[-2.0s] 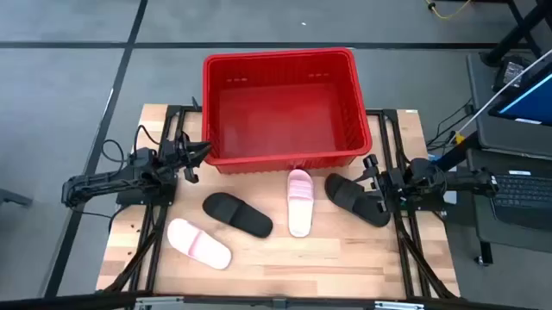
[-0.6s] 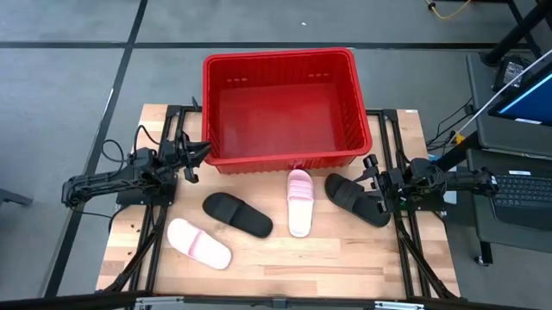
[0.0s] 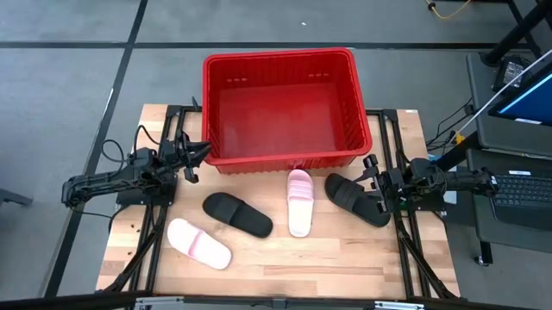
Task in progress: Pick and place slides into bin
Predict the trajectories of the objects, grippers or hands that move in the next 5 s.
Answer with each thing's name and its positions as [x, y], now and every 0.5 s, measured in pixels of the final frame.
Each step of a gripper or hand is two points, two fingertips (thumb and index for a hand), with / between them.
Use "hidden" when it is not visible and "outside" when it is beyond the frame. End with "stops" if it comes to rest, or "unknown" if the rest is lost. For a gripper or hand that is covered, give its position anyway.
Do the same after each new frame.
left gripper: [210, 143]/[210, 146] [210, 143]/[210, 146] [208, 142]/[208, 146] [205, 142]/[205, 145] [210, 145]/[210, 149] [219, 153]/[219, 155] [228, 160]/[228, 162] [226, 178]/[227, 181] [220, 199]/[223, 202] [214, 218]/[218, 222] [207, 234]/[215, 239]
right gripper: [353, 182]/[363, 195] [349, 171]/[354, 183] [350, 168]/[354, 180] [350, 165]/[353, 177] [348, 165]/[350, 174] [343, 165]/[344, 172] [339, 165]/[339, 169] [339, 169]/[339, 173] [339, 174]/[340, 178] [339, 178]/[340, 182] [337, 180]/[339, 184]

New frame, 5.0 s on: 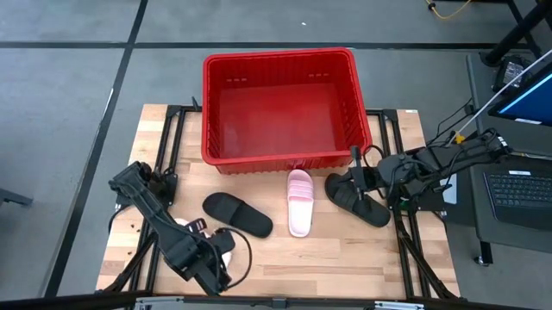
pink slide sandal: [199, 244] [199, 244] [199, 244] [199, 244] [200, 246] [201, 250] [201, 254] [225, 257] [256, 234] [261, 184] [255, 146]
left gripper: [207, 234]/[215, 239] [200, 233]/[212, 241] [193, 234]/[207, 237] [192, 235]/[203, 234] [194, 238]/[202, 235] [195, 241]/[202, 239] [197, 244]/[202, 242] [218, 244]/[221, 245] [248, 216]/[251, 220] [254, 166]/[256, 170] [250, 131]/[252, 135]
right gripper: [337, 180]/[339, 184] [337, 180]/[339, 184] [337, 180]/[339, 184] [337, 180]/[339, 184] [337, 180]/[339, 184] [337, 180]/[339, 184] [337, 180]/[339, 184] [336, 179]/[337, 183] [328, 177]/[330, 180] [324, 166]/[325, 169] [317, 144]/[318, 146]

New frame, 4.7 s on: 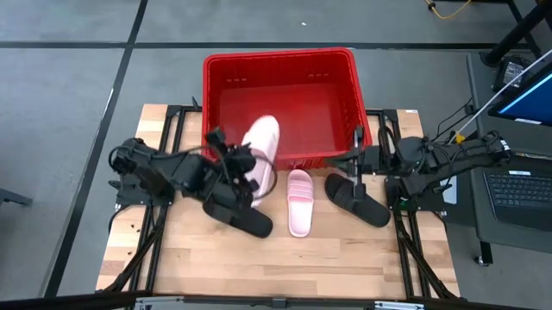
pink slide sandal: [258, 161] [252, 136] [247, 110] [240, 110] [240, 110] [239, 110] [239, 109] [237, 110] [234, 111] stops
left gripper: [251, 145]/[253, 149] [249, 122]/[251, 125] [247, 99]/[250, 101] [240, 100]/[244, 102] [239, 100]/[243, 102] [238, 100]/[242, 102] [237, 100]/[241, 102] [236, 101]/[241, 102] [233, 103]/[239, 104] [230, 106]/[240, 106] [228, 108]/[241, 107]
right gripper: [323, 159]/[324, 162] [312, 133]/[313, 136] [301, 108]/[302, 110] [303, 102]/[304, 105] [303, 104]/[304, 106] [304, 106]/[305, 108] stops

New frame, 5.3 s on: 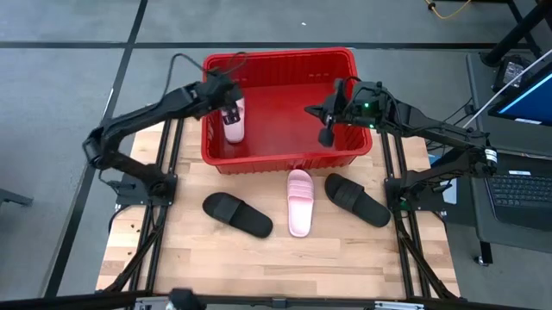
pink slide sandal: [300, 202] [300, 202] [300, 202] [300, 202] [300, 202] [300, 202] [300, 202] [300, 202] [303, 207] [307, 214] [307, 210]
left gripper: [228, 107]/[240, 105] [236, 118]/[238, 121] [242, 143]/[242, 146] [242, 155]/[242, 158] [242, 160]/[242, 163] [242, 166]/[242, 168] stops
right gripper: [304, 108]/[304, 110] [301, 136]/[302, 138] [309, 169]/[310, 172] [311, 193]/[312, 197] [305, 191]/[308, 200] [300, 190]/[303, 202] [300, 189]/[302, 204] [303, 190]/[305, 203] [304, 195]/[306, 204] [304, 201]/[306, 206] [307, 191]/[308, 196]

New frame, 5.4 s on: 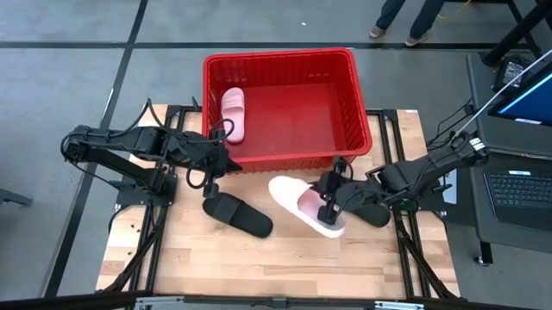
pink slide sandal: [307, 207] [306, 171] [305, 146] [306, 135] [305, 135] [304, 132] [302, 128] [301, 127] [298, 121] [287, 104] [278, 100]
left gripper: [242, 167]/[242, 170] [258, 155]/[258, 160] [274, 143]/[274, 156] [290, 133]/[294, 146] [298, 126]/[301, 138] [301, 119]/[304, 130] [298, 114]/[300, 123] [296, 112]/[296, 118] [293, 107]/[293, 113] [284, 90]/[285, 95] [274, 84]/[275, 90]
right gripper: [310, 183]/[310, 188] [314, 150]/[314, 155] [315, 127]/[314, 133] [316, 116]/[315, 122] [315, 116]/[314, 122] [314, 115]/[313, 122] [313, 114]/[312, 121] [312, 114]/[310, 122] [313, 117]/[308, 127] [311, 129]/[307, 135] [314, 125]/[315, 129]

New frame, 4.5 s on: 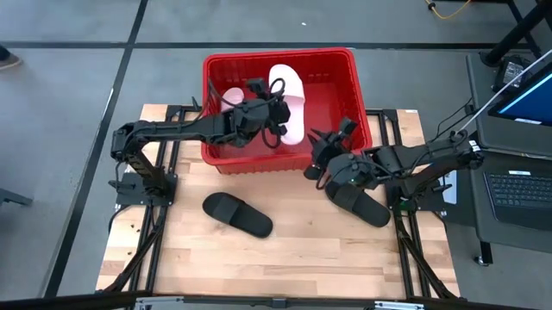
pink slide sandal: [287, 104] [278, 100] [272, 95] [267, 99] [262, 102] [263, 101] [266, 107] [264, 107] [262, 107] [260, 108] [260, 111]
left gripper: [284, 90]/[285, 95] [274, 84]/[275, 90] [267, 80]/[267, 85] [261, 84]/[262, 89] [256, 88]/[257, 93] [258, 87]/[259, 92] [261, 92]/[262, 97] [260, 93]/[261, 98] [258, 93]/[259, 99] [257, 94]/[258, 99] [255, 94]/[256, 102]
right gripper: [311, 129]/[307, 135] [314, 125]/[315, 129] [313, 107]/[314, 110] [313, 104]/[314, 107] stops
human hand: outside outside outside outside [208, 307]/[201, 300] [216, 294]/[210, 283] [222, 288]/[216, 277] [222, 285]/[215, 273] [222, 281]/[214, 268] stops

